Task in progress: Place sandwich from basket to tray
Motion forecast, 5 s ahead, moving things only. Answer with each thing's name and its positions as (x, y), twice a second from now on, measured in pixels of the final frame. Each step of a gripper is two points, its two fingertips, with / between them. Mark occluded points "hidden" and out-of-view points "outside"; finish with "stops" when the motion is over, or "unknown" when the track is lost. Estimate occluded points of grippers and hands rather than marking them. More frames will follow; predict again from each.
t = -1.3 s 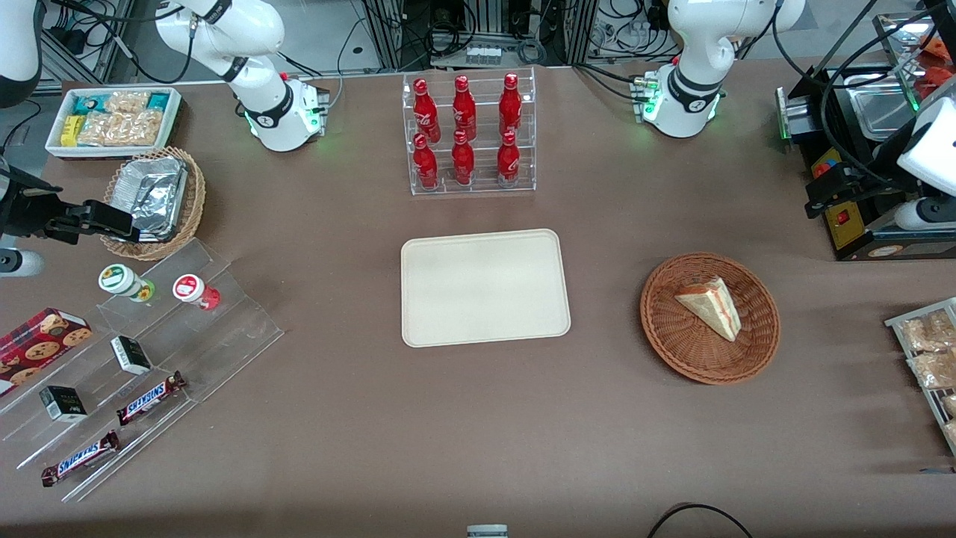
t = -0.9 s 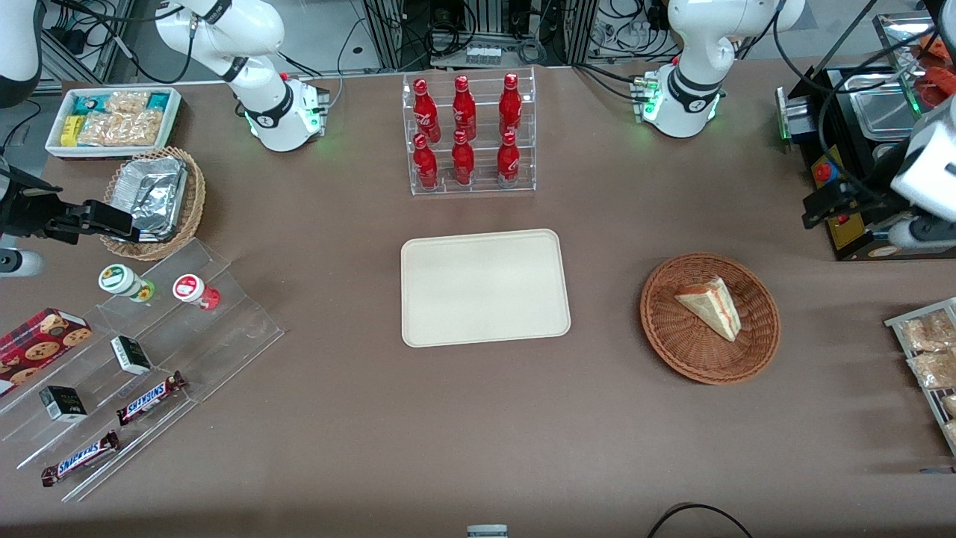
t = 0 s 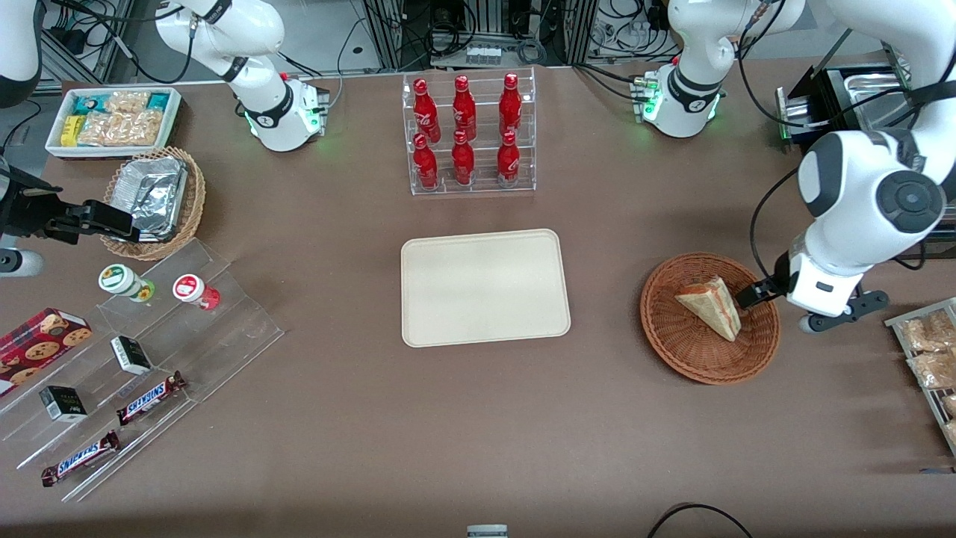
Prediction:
triangular sandwich: (711, 306) (711, 306) (711, 306) (711, 306) (711, 306) (696, 301) (605, 298) (530, 291) (492, 278) (488, 272) (488, 271)
gripper: (744, 305)/(786, 287) (727, 312)/(757, 285) (710, 309)/(738, 282) (702, 313)/(728, 286) (706, 303)/(716, 292) (706, 293)/(712, 288) (604, 281)/(611, 278) (519, 268)/(526, 266) (486, 260)/(493, 260) stops

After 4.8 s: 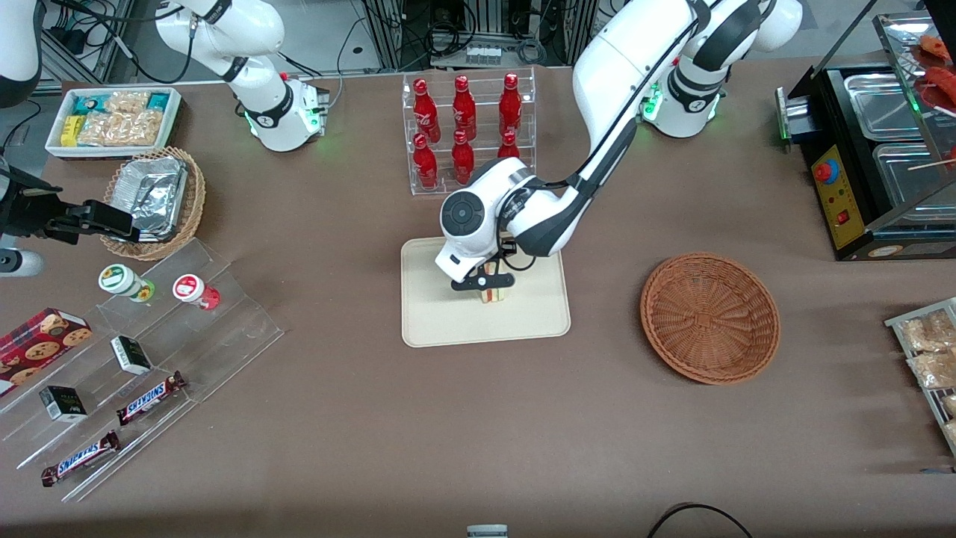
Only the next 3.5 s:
gripper: (487, 259)/(493, 258) (471, 262)/(497, 260) (494, 275)/(539, 266) (587, 269)/(638, 253) (689, 248)/(746, 233) (728, 223)/(788, 212) (782, 213)/(842, 207) (807, 216)/(869, 211)

